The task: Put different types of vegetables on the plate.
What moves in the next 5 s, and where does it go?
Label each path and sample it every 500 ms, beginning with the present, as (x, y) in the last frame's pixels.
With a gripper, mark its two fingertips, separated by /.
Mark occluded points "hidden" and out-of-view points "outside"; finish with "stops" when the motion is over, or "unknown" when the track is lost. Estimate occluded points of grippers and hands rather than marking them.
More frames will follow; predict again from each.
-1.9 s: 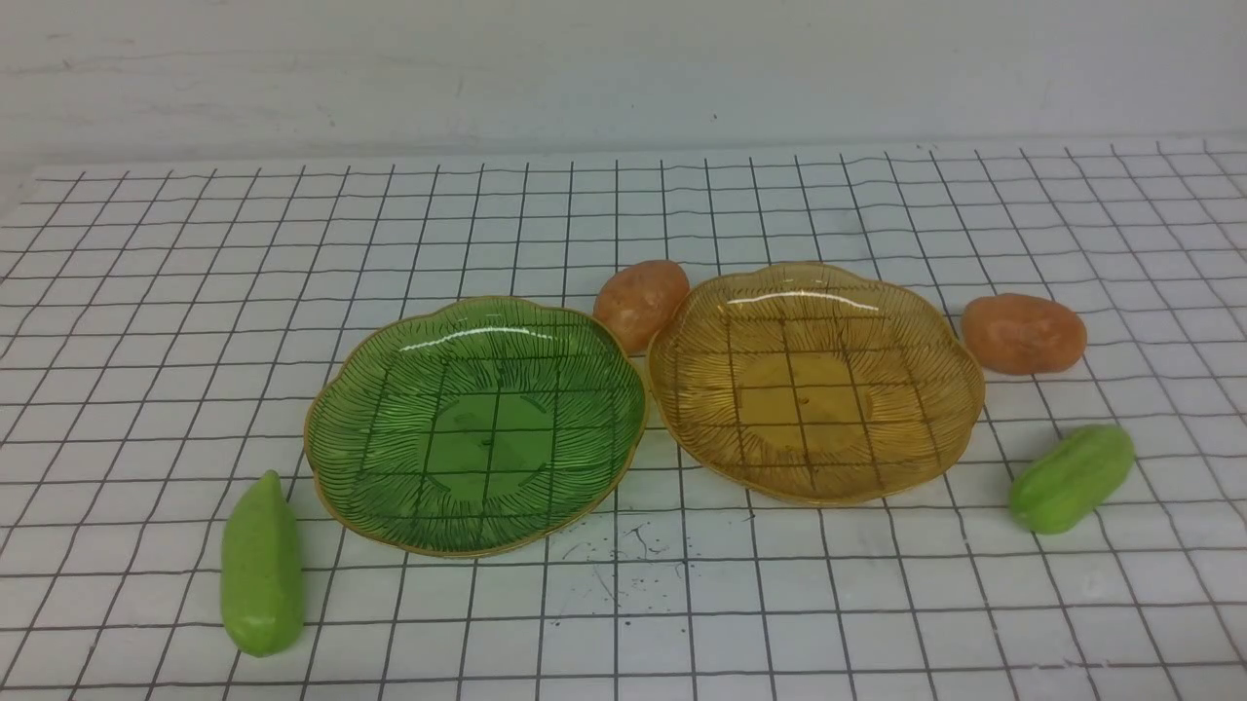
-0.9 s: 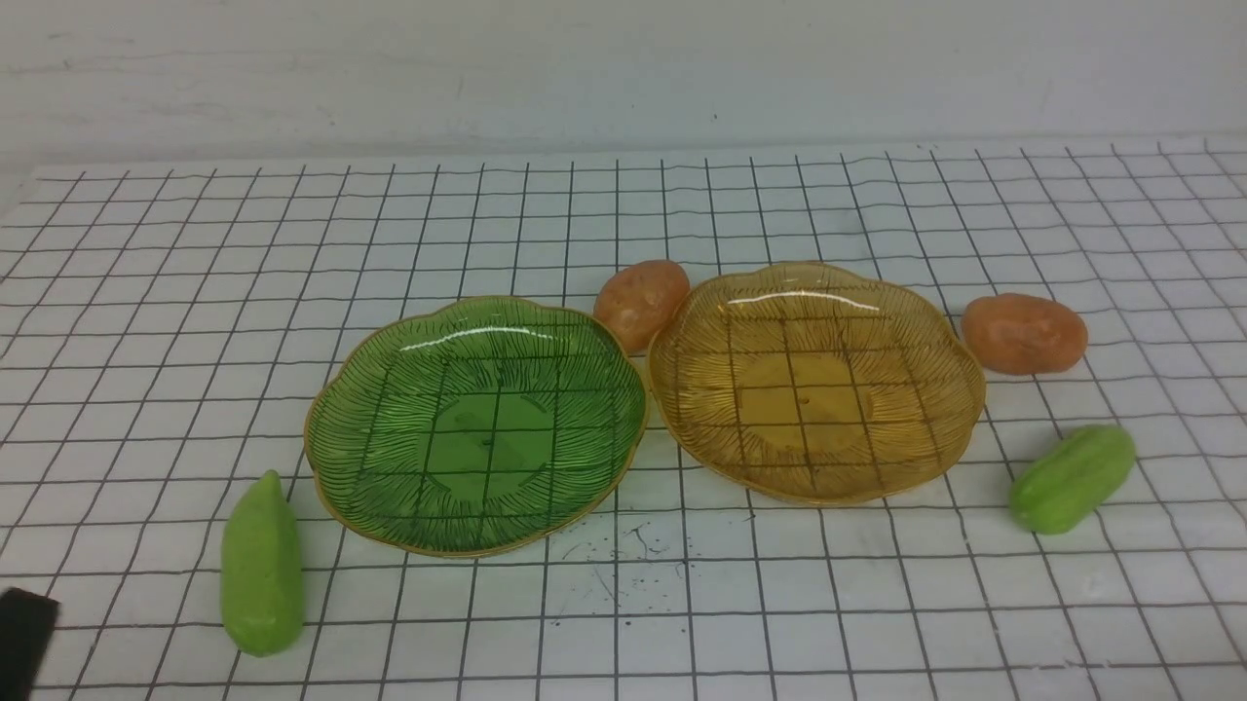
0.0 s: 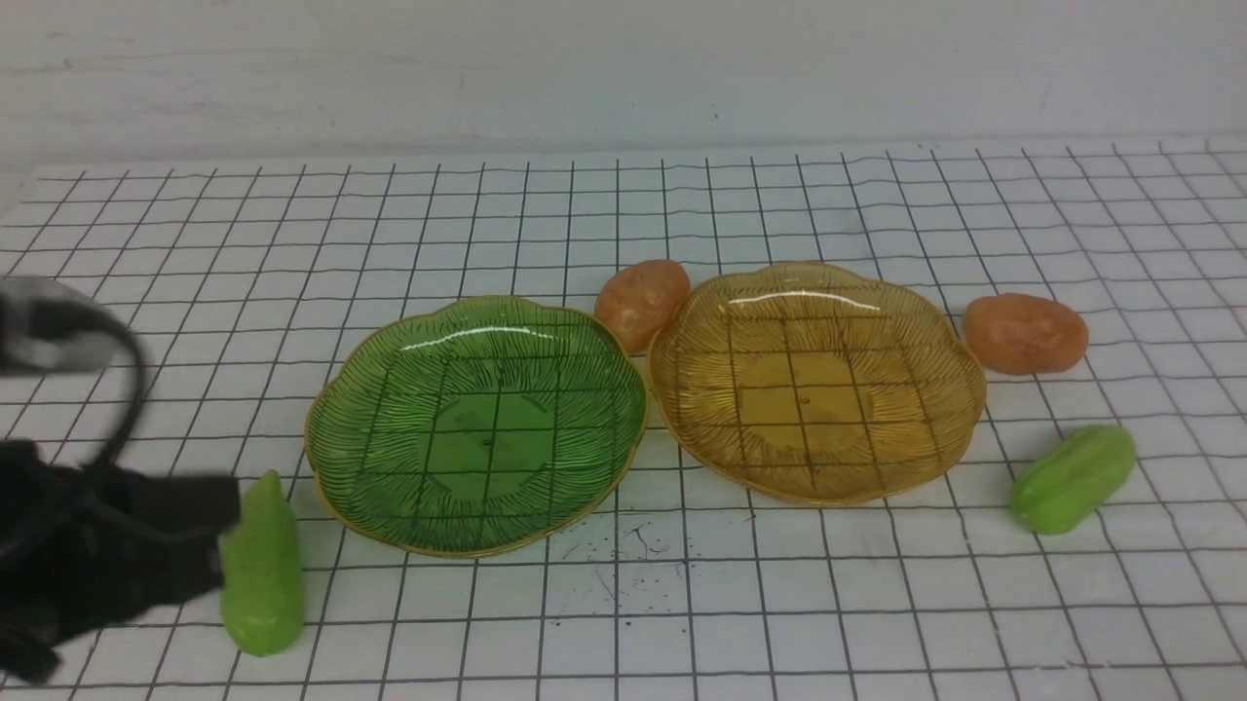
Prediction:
green gourd: (261, 567) (261, 567) (261, 567) (253, 569) (255, 528) (401, 346) (468, 452) (450, 454) stops
brown potato: (1025, 333) (1025, 333) (1025, 333) (1025, 333) (1025, 333) (1025, 333) (1025, 333) (1025, 333) (1025, 333) (1026, 333) (1041, 300)
robot's left gripper: (222, 478)/(222, 478) (214, 543)/(214, 543) (220, 518)/(268, 513) (210, 576)/(308, 569) (178, 577)/(243, 580) (416, 360)/(471, 364) (438, 423)/(500, 429) (440, 410)/(459, 412) (364, 402)/(364, 402) stops
robot's right gripper: outside outside (1243, 454)/(1243, 454) (1225, 448)/(1225, 448) (1226, 447)/(1226, 447) (1231, 403)/(1231, 403) outside (1200, 189)/(1220, 191) (1006, 308)/(1078, 278) (1025, 336)/(1088, 292) (1017, 363)/(1065, 317)

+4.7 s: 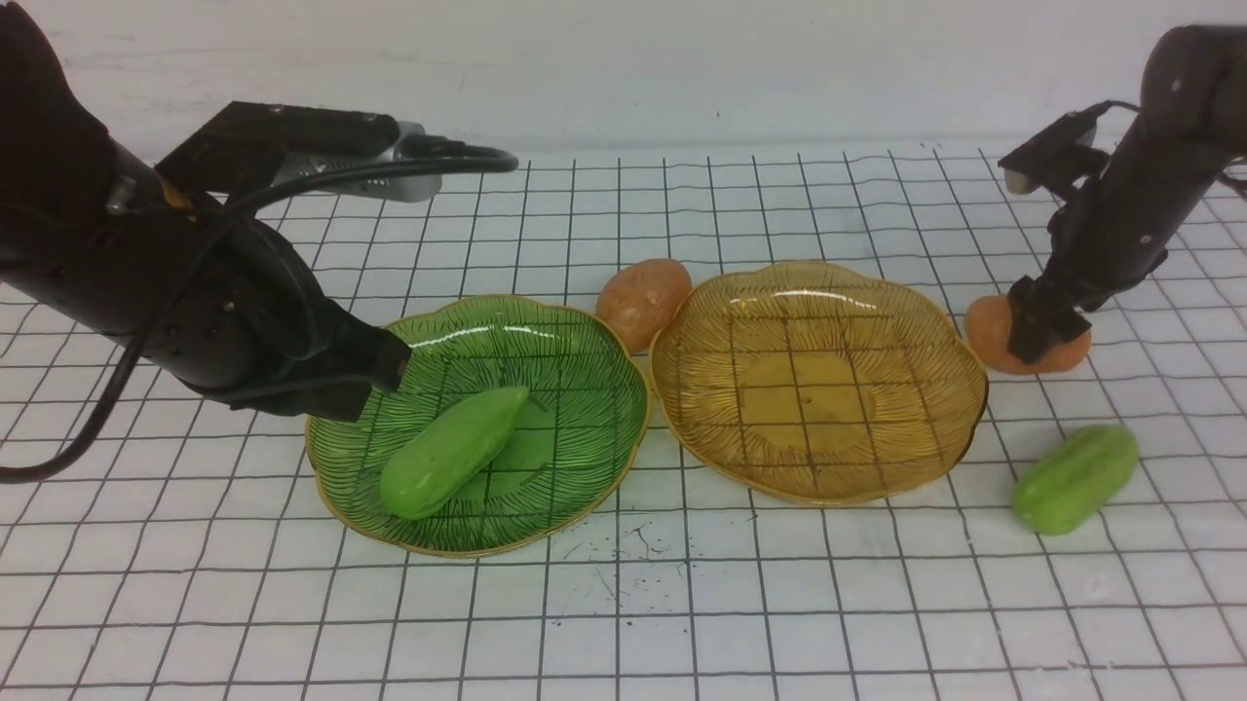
green gourd: (1074, 479) (1074, 479) (1074, 479) (1074, 479) (1074, 479) (1074, 479) (1076, 477) (996, 324) (733, 311) (559, 398) (530, 418)
brown potato: (1027, 333) (1050, 279) (1016, 169) (814, 325) (770, 372) (783, 374) stops
robot's left gripper: (356, 404)/(356, 404) (356, 404)/(356, 404) (356, 404)/(356, 404) (358, 395)/(358, 395) (319, 450)/(319, 450) (320, 449)/(320, 449) (320, 448)/(320, 448) (318, 447)/(318, 447) (289, 417)/(289, 417) (281, 424)/(281, 424) (382, 325)/(382, 325)
robot's right gripper: (1021, 354)/(1076, 306) (1020, 358)/(1067, 318) (998, 114)/(1080, 123) (786, 343)/(867, 343) (897, 252)/(1000, 241) (1090, 430)/(1200, 460) (1042, 463)/(1136, 507) (1050, 368)/(1107, 388) (593, 265)/(643, 281) (533, 378)/(599, 409) (676, 262)/(719, 269)

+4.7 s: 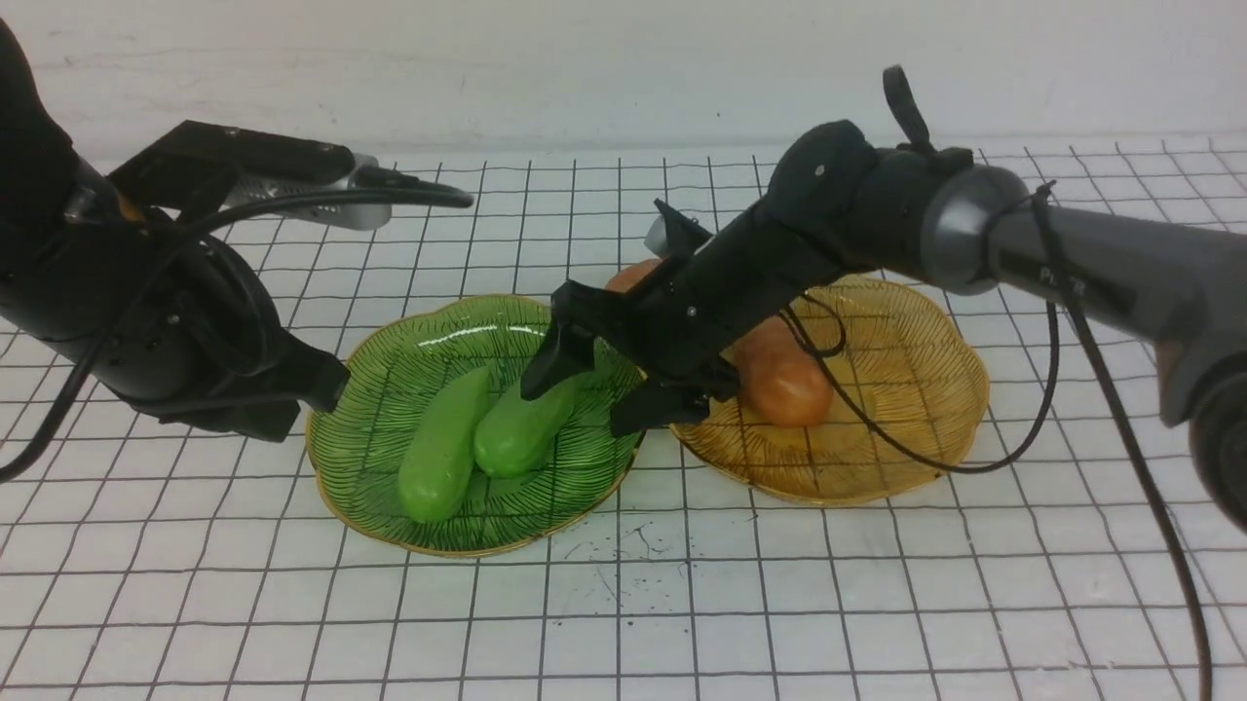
brown potato: (641, 306) (641, 306) (641, 306) (641, 306) (641, 304) (649, 245) (750, 346) (851, 446) (872, 411) (888, 407) (893, 413)
robot's left gripper: (283, 424)/(283, 424) (456, 248)/(456, 248) (610, 242)/(644, 254) (603, 275)/(668, 303) (620, 292)/(671, 313) (626, 237)/(678, 257) (794, 296)/(852, 315) (818, 344)/(899, 386) (825, 312)/(866, 328) (737, 47)/(737, 47) (270, 215)/(270, 215)
robot's right gripper: (527, 385)/(606, 419) (918, 151)/(923, 151) (1118, 212)/(1118, 212) (1073, 228)/(1073, 228) (1065, 226)/(1065, 226) (1064, 226)/(1064, 226) (1020, 216)/(1020, 216) (1048, 245)/(1048, 245) outside outside outside

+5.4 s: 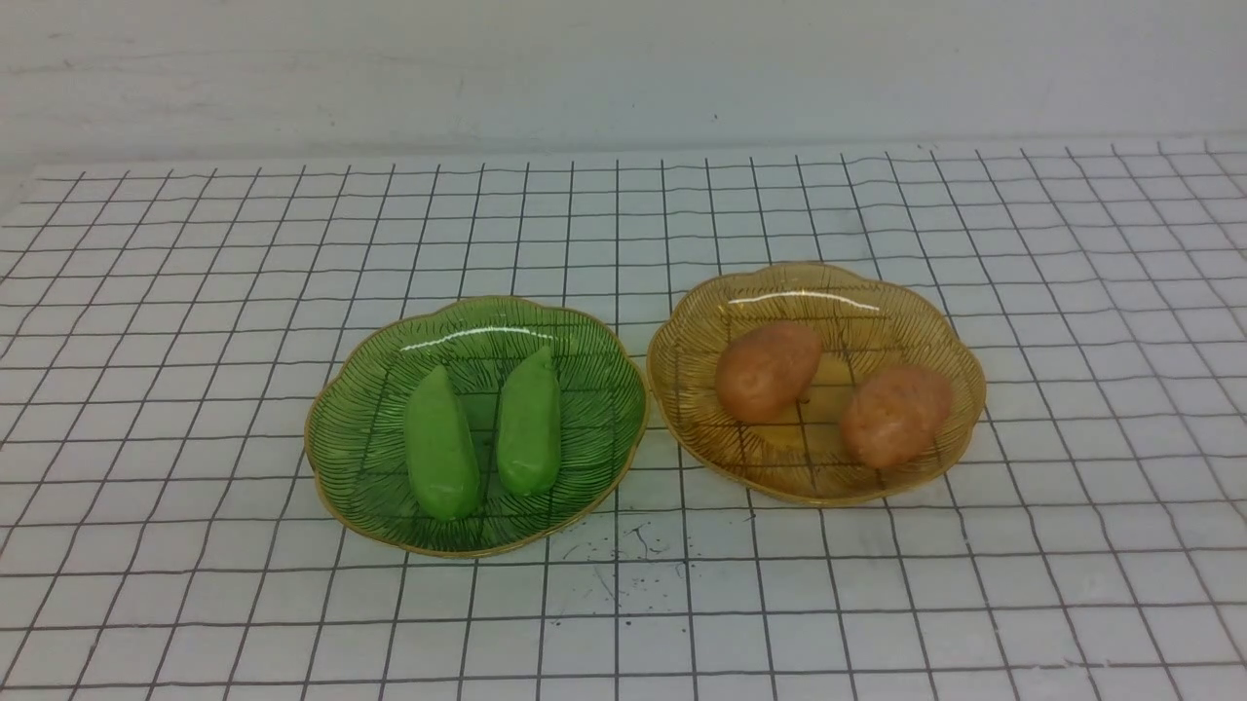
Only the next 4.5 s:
robot's left gripper: outside outside outside (40, 677)/(40, 677) outside stops

